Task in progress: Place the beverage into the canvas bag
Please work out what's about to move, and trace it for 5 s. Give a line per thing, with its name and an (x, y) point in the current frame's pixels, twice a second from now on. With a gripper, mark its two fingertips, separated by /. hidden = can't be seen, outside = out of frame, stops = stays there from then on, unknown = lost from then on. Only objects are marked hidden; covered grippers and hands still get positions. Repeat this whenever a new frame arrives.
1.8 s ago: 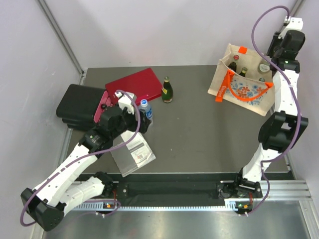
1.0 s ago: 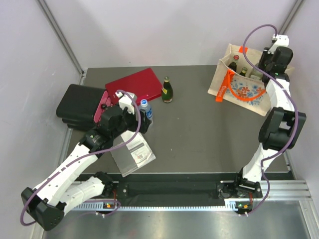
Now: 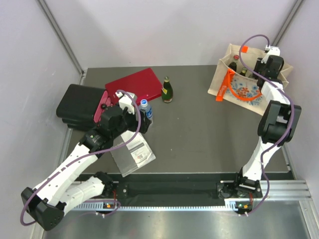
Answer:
green glass bottle with yellow label: (167, 91) (167, 91) (167, 91) (167, 91) (167, 91) (167, 91) (167, 91) (170, 94) (187, 100) (213, 84) (234, 70)
robot's left gripper: (135, 116)/(151, 121) (135, 116)/(151, 121) (134, 115)/(150, 120) (133, 115)/(149, 120) (130, 114)/(146, 118) (127, 119)/(143, 122) stops
robot's right gripper: (255, 71)/(259, 72) (253, 69)/(261, 70) (258, 55)/(267, 58) (226, 66)/(237, 66) (180, 84)/(191, 82) (160, 81)/(171, 77) (160, 83)/(168, 79) (163, 83)/(167, 81) (181, 90)/(185, 88) (212, 69)/(218, 67) (252, 39)/(259, 39)

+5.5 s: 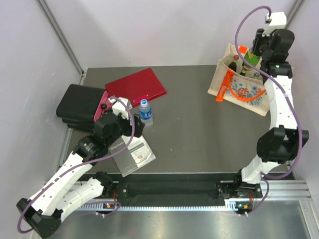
green glass bottle with yellow label: (252, 59) (246, 61) (245, 61) (242, 64) (240, 70) (239, 76) (239, 79) (238, 81) hidden hidden (240, 79)
robot's right gripper: (255, 41)/(261, 41) (249, 47)/(254, 46) (247, 45)/(253, 44) (241, 47)/(247, 46) (236, 53)/(241, 52) (229, 61)/(234, 60) (227, 68)/(232, 68) (226, 71)/(230, 70) (223, 70)/(230, 69) (226, 66)/(234, 65) (234, 52)/(244, 53)

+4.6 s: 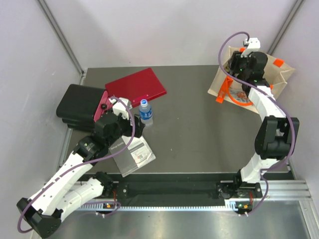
water bottle with blue label: (146, 113) (146, 113) (146, 113) (146, 113) (146, 113) (147, 114) (167, 108) (218, 64) (244, 63) (250, 73) (246, 78)
robot's left gripper: (128, 120)/(144, 124) (128, 120)/(144, 124) (123, 118)/(140, 122) (118, 117)/(135, 120) stops
robot's right gripper: (229, 61)/(238, 61) (228, 51)/(238, 52) (164, 89)/(176, 84) (133, 106)/(147, 98) (137, 110)/(148, 102) (139, 111)/(147, 105) (159, 105)/(166, 101) (219, 54)/(229, 52) (261, 47)/(272, 47) (252, 62)/(262, 63) (247, 69)/(256, 70)

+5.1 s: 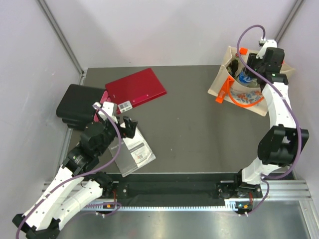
water bottle with blue label: (245, 79) (243, 83) (241, 86) (240, 88) (241, 87) (242, 84) hidden (242, 83) stops
robot's left gripper: (120, 117)/(137, 121) (120, 117)/(137, 121) (120, 117)/(137, 121) (120, 117)/(137, 121) (120, 117)/(137, 121) (120, 117)/(137, 121) (114, 121)/(127, 117) (88, 132)/(96, 120) (75, 140)/(82, 126) (75, 116)/(90, 104) (81, 99)/(99, 91)
robot's right gripper: (246, 70)/(255, 70) (243, 77)/(251, 78) (241, 79)/(248, 80) (239, 81)/(248, 82) (239, 78)/(250, 80) (247, 63)/(260, 66) (204, 91)/(216, 91) (193, 104)/(204, 102) (191, 106)/(202, 104) (135, 119)/(142, 112) (92, 141)/(96, 129)

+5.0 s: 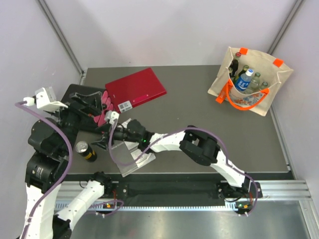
black and yellow can: (87, 151) (87, 151) (87, 151) (87, 151) (87, 151) (87, 151) (87, 152) (86, 155) (88, 154) (92, 147) (94, 146)
robot's left gripper: (81, 99)/(99, 92) (78, 104)/(96, 96) (75, 109)/(92, 95) (76, 136)/(85, 119) (75, 152)/(81, 135) (77, 155)/(83, 138) (79, 160)/(84, 144) (79, 159)/(83, 148) (81, 158)/(85, 147) (83, 150)/(89, 138) (84, 147)/(92, 137)
robot's right gripper: (90, 143)/(95, 131) (81, 149)/(85, 132) (95, 154)/(99, 139) (119, 141)/(126, 125) (129, 145)/(135, 129) (130, 144)/(137, 127) (131, 144)/(138, 128) (133, 145)/(140, 128) (134, 144)/(142, 128) (139, 141)/(148, 125) (142, 138)/(152, 123)

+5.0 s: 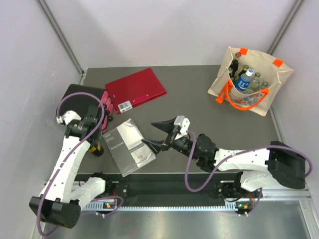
black and yellow can: (94, 146) (101, 143) (149, 129) (186, 118) (194, 120) (195, 121) (195, 121) (195, 121) (197, 116) (207, 82) (250, 69)
robot's left gripper: (83, 147)/(92, 137) (89, 141)/(100, 134) (140, 119)/(151, 118) (181, 109)/(190, 113) (189, 111)/(198, 116) (187, 103)/(201, 109) (144, 106)/(159, 107) (136, 112)/(151, 115) stops
robot's right gripper: (142, 138)/(152, 122) (148, 133)/(160, 120) (175, 115)/(192, 112) (198, 112)/(215, 113) (204, 113)/(221, 115) (202, 108)/(220, 110) (192, 109)/(210, 108) (188, 119)/(203, 115) (193, 118)/(203, 115) (205, 74)/(217, 73) (254, 63)/(268, 66)

